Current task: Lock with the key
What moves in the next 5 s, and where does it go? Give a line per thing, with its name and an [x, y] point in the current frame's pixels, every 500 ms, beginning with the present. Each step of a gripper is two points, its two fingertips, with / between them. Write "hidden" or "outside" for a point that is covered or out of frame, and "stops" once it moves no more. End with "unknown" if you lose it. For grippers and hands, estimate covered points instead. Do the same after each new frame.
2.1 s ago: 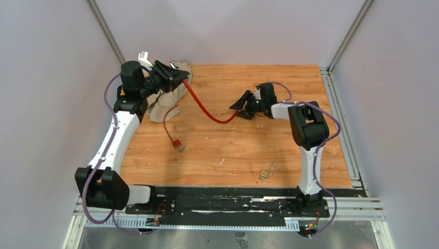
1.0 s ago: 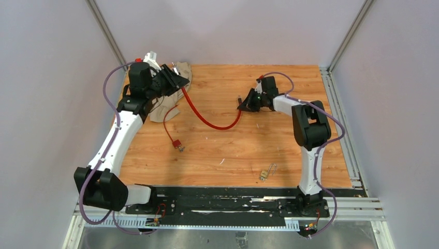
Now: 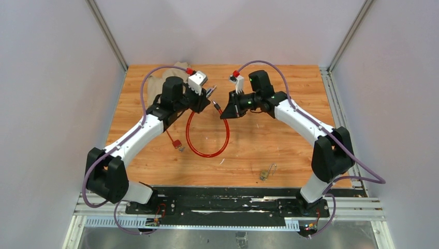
thick red cable lock: [208, 127] [209, 128] [209, 128] [209, 128] [210, 128] [210, 128] [209, 129] [209, 129] [210, 130] [212, 131] [214, 133]
small silver keys: [215, 87] [219, 91] [219, 92] [219, 92] [218, 92] [219, 92] [219, 93] [222, 95] [223, 97] [226, 98] [227, 100]
left gripper: [210, 102]/[204, 106] [212, 105]/[206, 108] [212, 105]/[205, 108] [211, 105]/[205, 109] [211, 105]/[205, 109] [212, 106]/[205, 109] [212, 106]/[206, 109] [213, 107]/[207, 111] [214, 108]/[208, 112] [216, 109]/[210, 114] [218, 112]/[212, 116]

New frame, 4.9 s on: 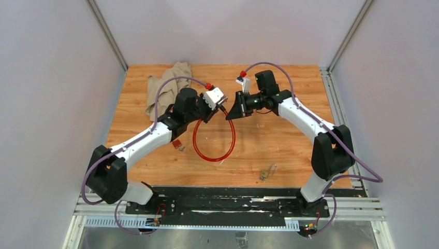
thick red cable lock: [214, 132] [217, 137] [221, 139] [224, 135] [227, 133] [227, 133] [225, 134] stops
left gripper: [217, 111]/[211, 115] [222, 118]/[215, 121] [225, 121]/[219, 124] [230, 122]/[224, 125] [234, 122]/[228, 126] [234, 120]/[228, 124] stops
right gripper: [226, 118]/[228, 120] [230, 124]/[233, 126] [232, 126]/[235, 128] [233, 122]/[236, 125] [234, 120]/[236, 122] [233, 119]/[235, 122] [231, 121]/[234, 123] stops

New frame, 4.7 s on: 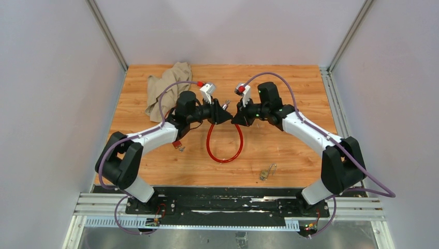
small silver keys: [228, 102] [227, 104] [227, 107] [228, 110] [230, 111] [230, 111] [229, 111] stops
left gripper: [233, 116]/[227, 120] [231, 118]/[226, 122] [230, 121]/[225, 124] [230, 123]/[225, 126] stops
right gripper: [231, 122]/[234, 125] [229, 123]/[232, 125] [229, 125]/[237, 129] [232, 122]/[246, 126] [235, 109]/[252, 114] [231, 106]/[237, 108] [229, 108]/[233, 110] [228, 110]/[231, 112] [226, 113]/[229, 115] stops

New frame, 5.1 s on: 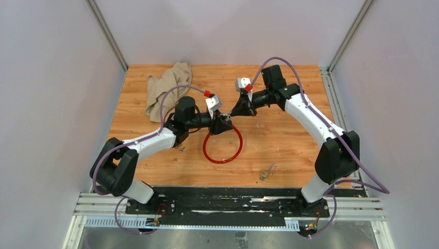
right gripper: [230, 114]/[231, 116] [233, 113]/[235, 115] [239, 110]/[240, 112] [243, 109]/[244, 111] [238, 112]/[239, 115] [233, 116]/[234, 119] [230, 119]/[232, 121] [236, 115]/[238, 118] [239, 107]/[241, 118] [233, 112]/[235, 125] [231, 121]/[233, 127]

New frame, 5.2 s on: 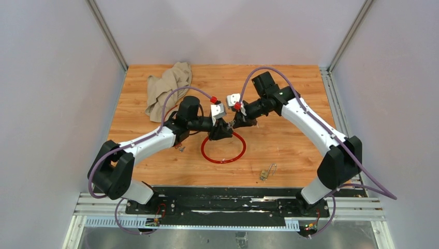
right gripper: [232, 123]/[234, 127] [231, 120]/[233, 124] [233, 117]/[236, 122] [235, 110]/[237, 123] [232, 120]/[234, 124] [234, 122]/[236, 125] [240, 117]/[242, 120] [242, 115]/[244, 118] [231, 122]/[233, 125] [229, 123]/[231, 125] [235, 119]/[237, 121]

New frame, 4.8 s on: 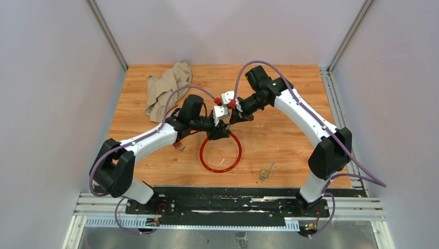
thick red cable lock: [221, 149] [219, 150] [215, 132] [224, 133] stops
small silver keys: [230, 124] [243, 115] [246, 129] stops
left gripper: [230, 132]/[227, 137] [228, 133]/[224, 137] [219, 113]/[213, 117] [226, 118]/[221, 118] [214, 95]/[217, 116] [193, 104]/[183, 124] [176, 112]/[167, 131] [176, 109]/[169, 124] [168, 118]/[164, 121] [171, 117]/[167, 119] [174, 122]/[170, 123]
right gripper: [229, 122]/[231, 125] [243, 113]/[245, 115] [246, 128]/[248, 130] [246, 126]/[248, 127] [246, 125]/[248, 127] [245, 125]/[255, 125] [245, 116]/[257, 118] [244, 121]/[257, 123] [244, 121]/[257, 123] [242, 120]/[254, 121] [240, 121]/[252, 122]

